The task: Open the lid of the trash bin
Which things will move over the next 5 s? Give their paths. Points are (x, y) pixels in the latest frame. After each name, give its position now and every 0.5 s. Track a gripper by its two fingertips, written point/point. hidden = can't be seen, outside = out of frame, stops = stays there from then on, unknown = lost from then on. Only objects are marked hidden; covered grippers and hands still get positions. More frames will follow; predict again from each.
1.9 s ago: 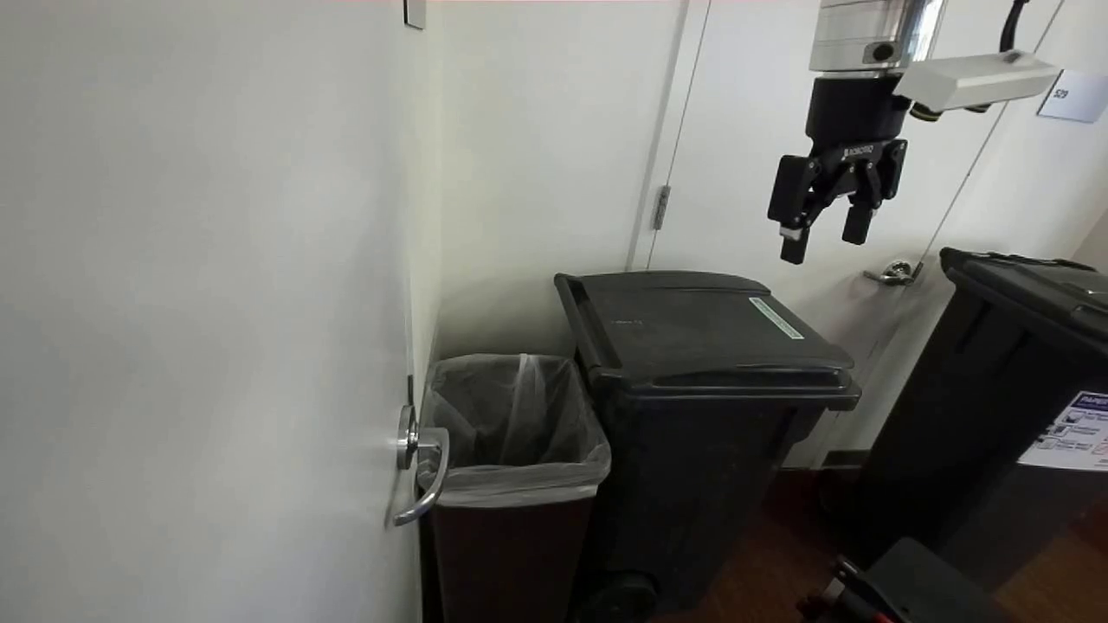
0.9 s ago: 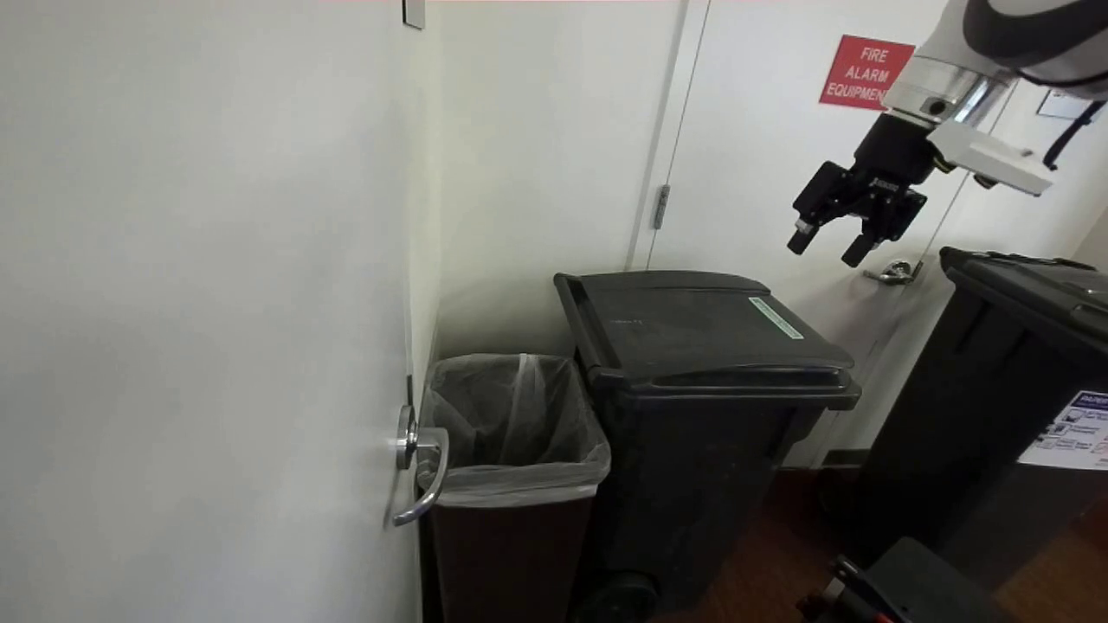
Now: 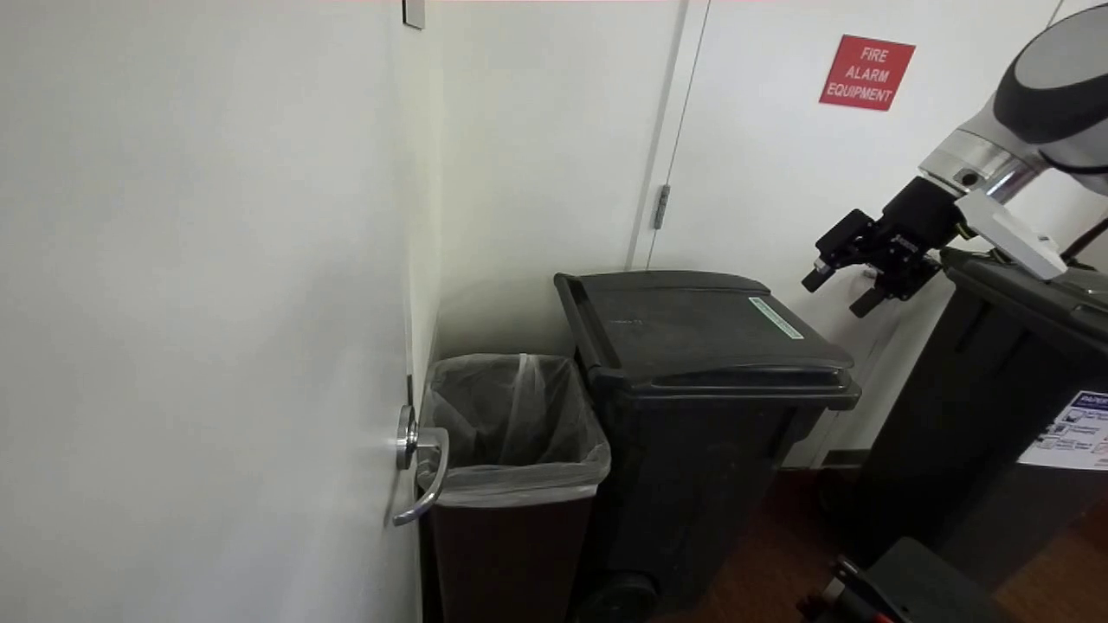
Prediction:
gripper: (852, 311)/(809, 288) (866, 326)/(835, 287) (873, 349)/(856, 306) (875, 341)/(858, 299) (893, 340)/(883, 295) (895, 355)/(894, 307) (900, 340)/(906, 292) (904, 350)/(920, 303) (895, 376)/(911, 332) (896, 395)/(909, 353) (863, 390)/(878, 350)

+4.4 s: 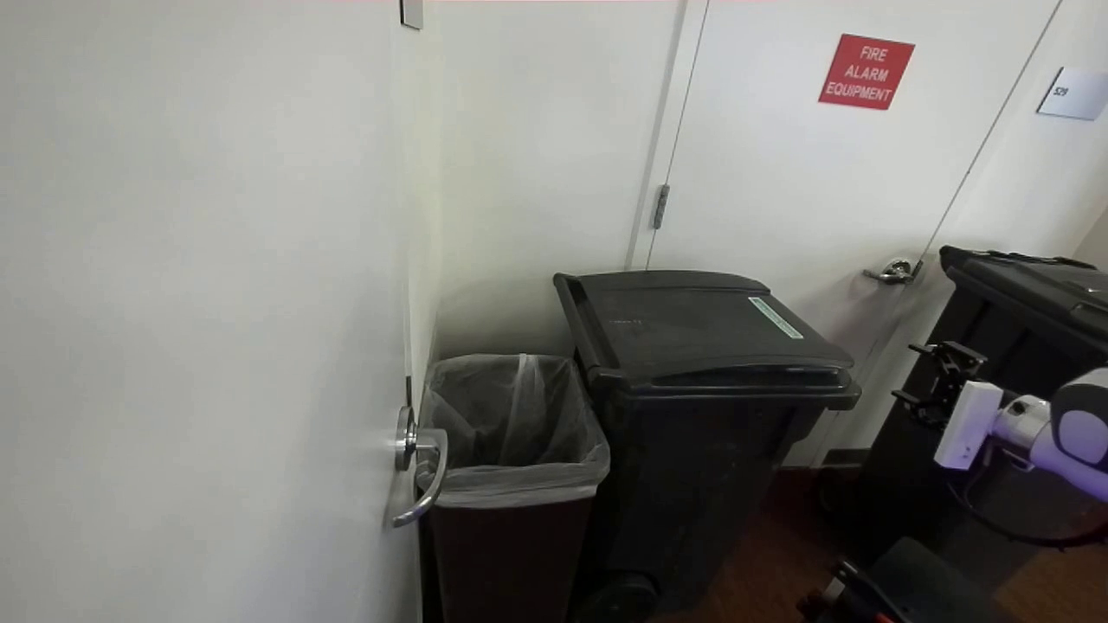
black trash bin lid: (696, 327) (696, 327) (696, 327) (696, 327) (696, 327) (696, 326) (696, 325) (696, 323) (702, 314) (708, 300) (710, 278)
gripper: (898, 393)/(912, 350) (872, 393)/(885, 352) (858, 389)/(872, 349) (831, 379)/(847, 341) (809, 372)/(827, 335) (812, 366)/(832, 332) (814, 358)/(823, 343) (816, 354)/(817, 352) (823, 331)/(824, 328) (826, 296)/(827, 294) (822, 255)/(822, 252)

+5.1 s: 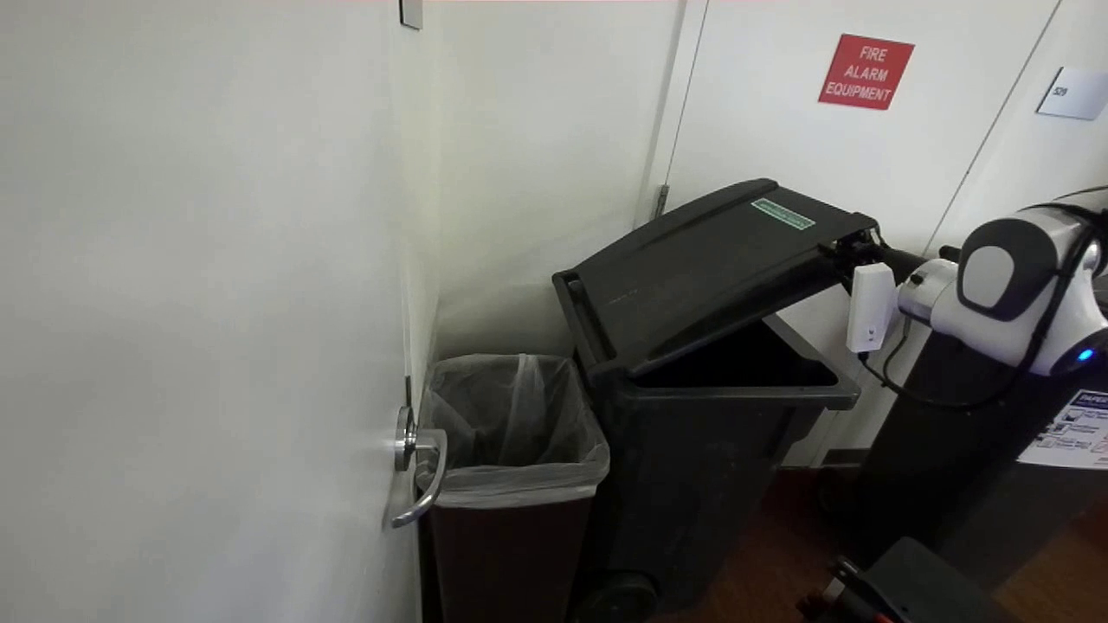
black trash bin lid: (710, 275) (711, 275) (711, 275) (708, 262) (699, 240) (686, 217) (675, 199) (668, 193) (661, 188) (639, 177) (618, 171)
gripper: (821, 250)/(821, 246) (821, 246)/(821, 243) (824, 253)/(824, 250) (815, 227)/(814, 224) (794, 190)/(793, 187) (765, 160)/(763, 158) (734, 138)/(732, 136) (729, 135)/(727, 133) (713, 128)/(710, 127) (670, 115)/(666, 114) (643, 111)/(639, 110)

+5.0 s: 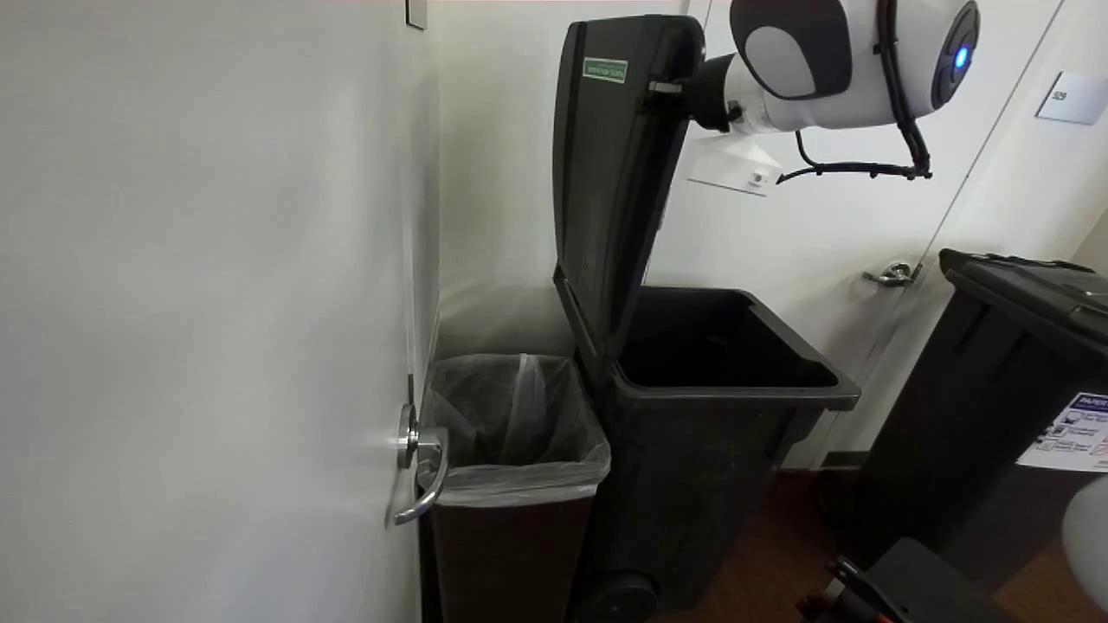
black trash bin lid: (618, 171) (586, 170) (568, 173) (551, 177) (542, 179) (540, 180) (537, 182) (531, 184) (523, 187) (515, 191) (511, 195)
gripper: (643, 111)/(639, 110) (597, 112)/(593, 112) (556, 117)/(552, 117) (537, 122)/(533, 123) (527, 126)/(523, 127) (526, 124)/(522, 125) (515, 129)/(511, 130) (489, 141)/(485, 143) (488, 154)/(477, 161) (498, 177)/(460, 209) (500, 196)/(457, 242)

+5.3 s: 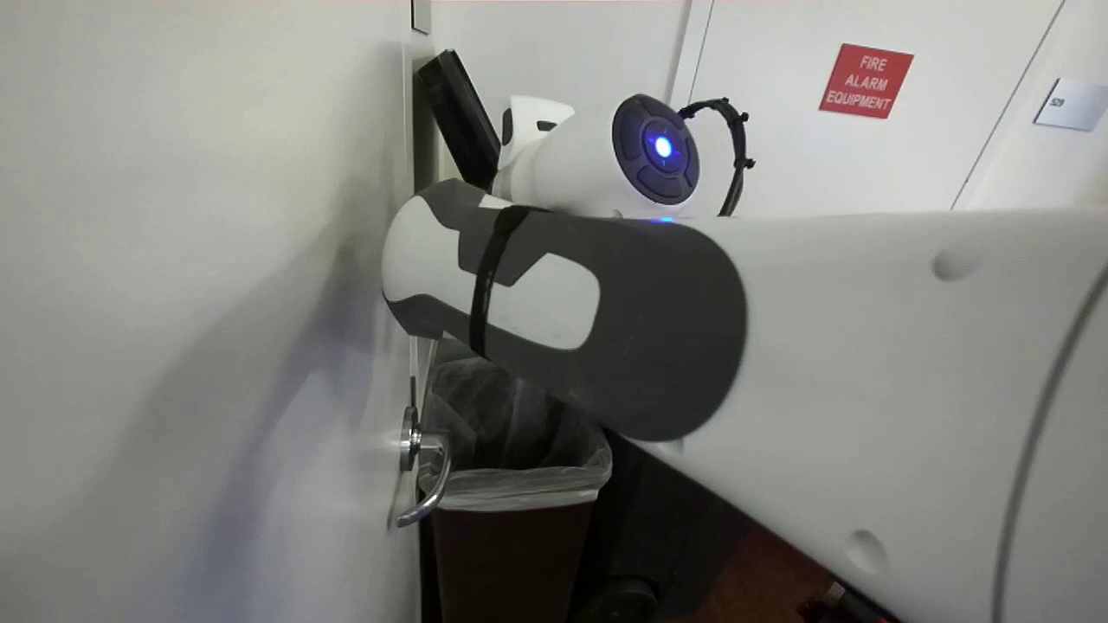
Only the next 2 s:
gripper: (502, 196)/(458, 243) (489, 223)/(447, 273) (500, 232)/(459, 284) (566, 214)/(519, 254) (657, 207)/(604, 229)

